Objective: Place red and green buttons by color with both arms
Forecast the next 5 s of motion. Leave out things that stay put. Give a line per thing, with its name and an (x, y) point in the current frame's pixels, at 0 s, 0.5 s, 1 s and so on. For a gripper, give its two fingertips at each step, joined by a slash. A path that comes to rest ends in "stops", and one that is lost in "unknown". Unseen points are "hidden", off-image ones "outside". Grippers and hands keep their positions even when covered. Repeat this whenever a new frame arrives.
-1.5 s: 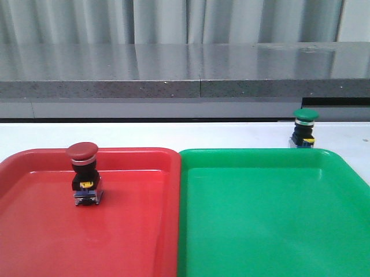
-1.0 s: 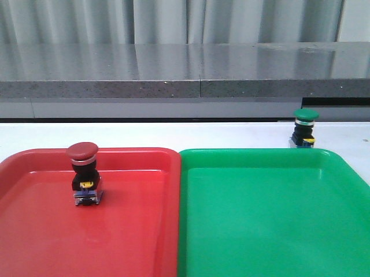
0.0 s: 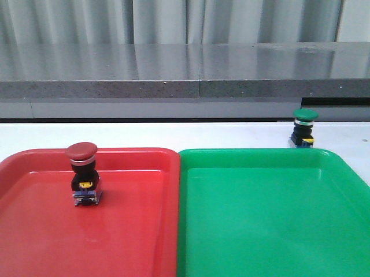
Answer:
green push button: (304, 130) (304, 130) (304, 130) (304, 130) (304, 130) (304, 130) (304, 130) (304, 130) (304, 130) (307, 117) (304, 100)
robot's right gripper: outside outside outside outside outside outside (312, 77)/(353, 81) (289, 111)/(325, 114) (289, 123)/(320, 125) (293, 112)/(315, 114) (293, 81)/(318, 85)

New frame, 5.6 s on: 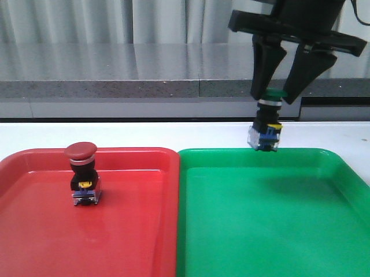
green push button: (268, 119) (250, 167) (248, 179) (250, 182) stops
robot's right gripper: (253, 105)/(279, 109) (232, 164)/(259, 167) (230, 164)/(259, 168) (230, 162)/(262, 166) (242, 97)/(256, 100) (306, 74)/(306, 74) outside outside outside outside outside

